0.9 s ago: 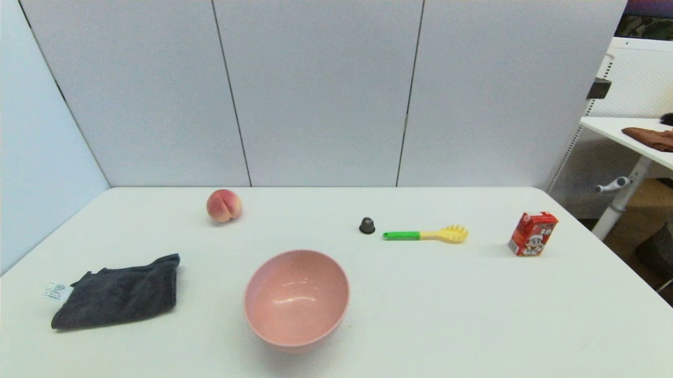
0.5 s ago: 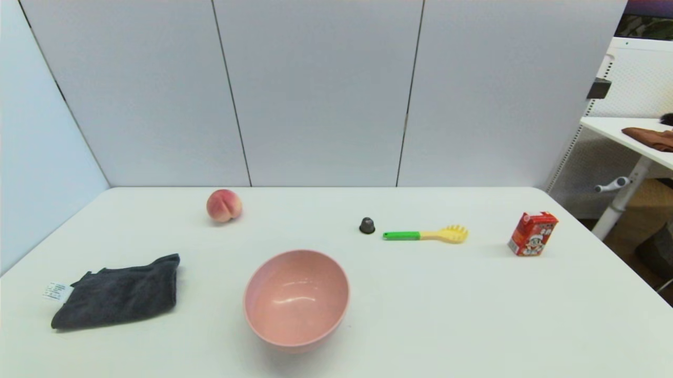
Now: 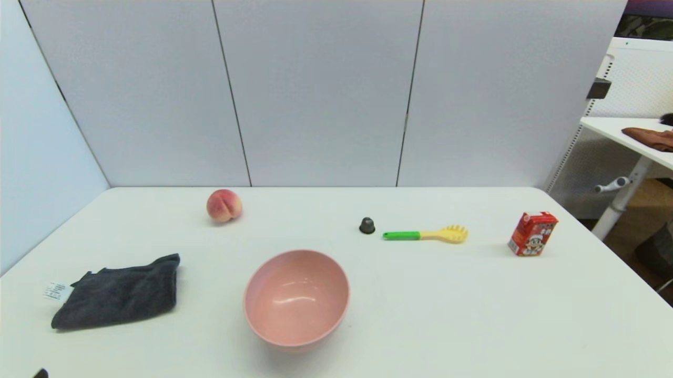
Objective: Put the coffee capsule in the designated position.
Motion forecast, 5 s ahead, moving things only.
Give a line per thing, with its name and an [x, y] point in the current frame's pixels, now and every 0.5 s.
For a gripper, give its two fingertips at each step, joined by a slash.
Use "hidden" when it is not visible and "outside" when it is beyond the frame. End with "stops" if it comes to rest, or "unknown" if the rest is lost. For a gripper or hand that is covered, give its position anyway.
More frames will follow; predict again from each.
black robot gripper: [0, 336]/[44, 370] [149, 195]/[193, 232] [284, 82]/[326, 120] [323, 152]/[356, 177] [353, 204]/[379, 219] [354, 206]/[380, 221] [355, 207]/[381, 223] [357, 211]/[384, 228] [358, 213]/[383, 228] [364, 218]/[371, 223] [355, 212]/[363, 217]

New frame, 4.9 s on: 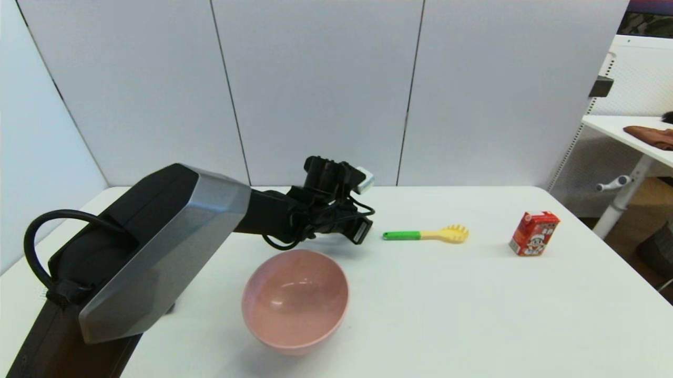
black coffee capsule: hidden hidden [266, 202] [212, 250] [213, 283] [221, 294] [226, 300] stops
black robot gripper: [365, 219]/[372, 224] [327, 191]/[337, 197] [267, 193]/[278, 199] [215, 237]/[225, 245] [215, 263]/[228, 274] [219, 265]/[239, 282] [190, 270]/[222, 295] [108, 283]/[159, 318] [9, 328]/[84, 364] outside outside

